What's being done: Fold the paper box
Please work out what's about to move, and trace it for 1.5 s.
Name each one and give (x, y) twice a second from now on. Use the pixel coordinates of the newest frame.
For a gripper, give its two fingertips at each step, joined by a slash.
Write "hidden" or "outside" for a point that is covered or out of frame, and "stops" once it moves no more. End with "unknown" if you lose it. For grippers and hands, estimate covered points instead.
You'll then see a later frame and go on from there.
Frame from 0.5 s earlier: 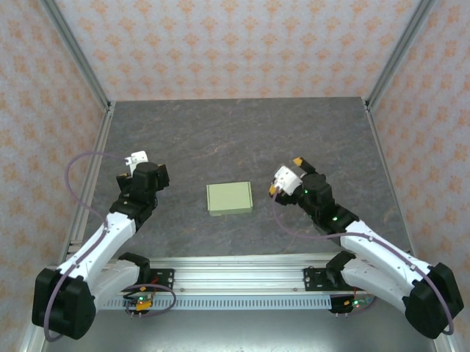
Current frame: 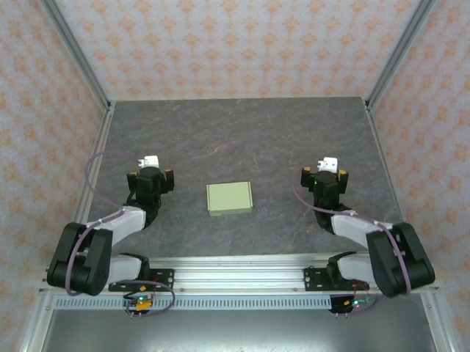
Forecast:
robot's right gripper: (311, 168)/(338, 171) (320, 163)/(345, 169) (320, 157)/(345, 164) (319, 159)/(344, 165)

